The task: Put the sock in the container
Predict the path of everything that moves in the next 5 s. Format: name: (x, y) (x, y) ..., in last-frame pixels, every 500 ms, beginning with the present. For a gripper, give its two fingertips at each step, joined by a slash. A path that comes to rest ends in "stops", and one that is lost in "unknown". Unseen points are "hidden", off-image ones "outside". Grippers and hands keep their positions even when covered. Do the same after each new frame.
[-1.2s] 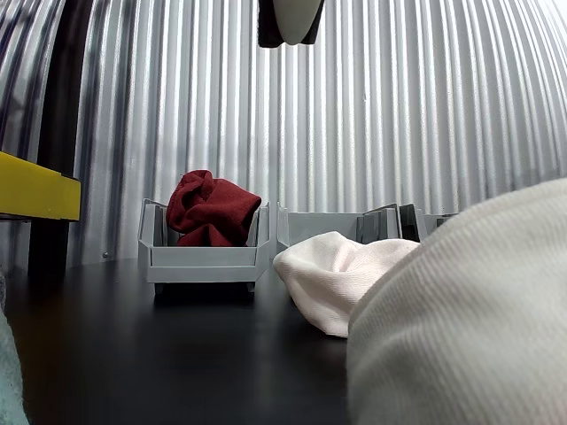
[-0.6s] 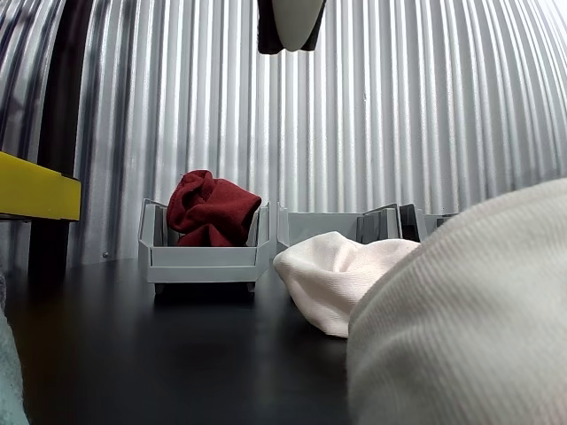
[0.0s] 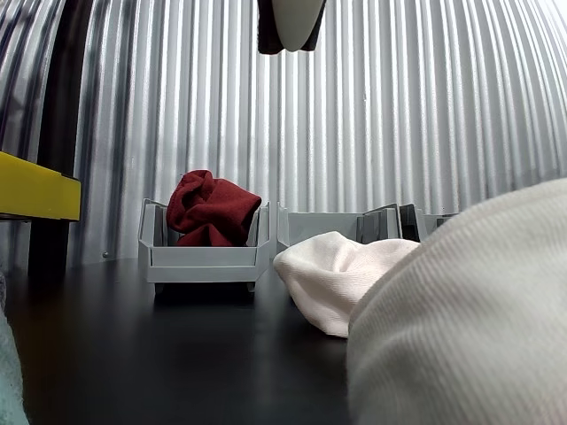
rolled gray and teal sock: (7, 363) (104, 349) (226, 332) (223, 332) (219, 332) (225, 340) (238, 353) (252, 327) (267, 154) (273, 73) (276, 109)
white robot gripper: (292, 50)/(284, 49) (293, 48)/(285, 46) (293, 60)/(285, 58) (297, 102)/(276, 85) (300, 143)/(268, 113) (303, 205)/(267, 163) (307, 280)/(272, 227) (307, 297)/(278, 247) (295, 110)/(282, 100) (289, 49)/(282, 45) (288, 93)/(282, 90)

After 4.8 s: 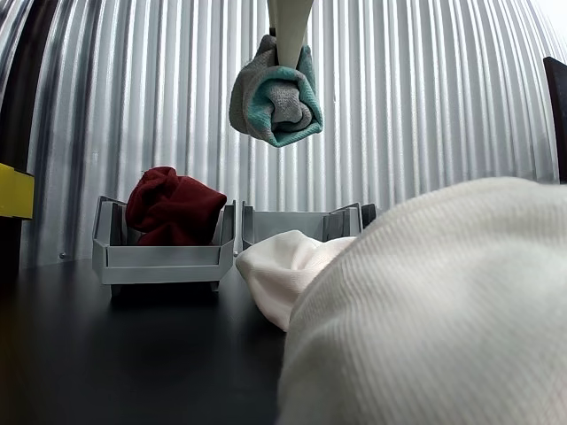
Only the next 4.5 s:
rolled gray and teal sock: (276, 97) (277, 148) (280, 203) (285, 216) (291, 229) (293, 234) stops
white robot gripper: (289, 80)/(283, 76) (287, 134)/(282, 131) (286, 184)/(282, 181) outside outside outside outside outside outside (292, 72)/(284, 70)

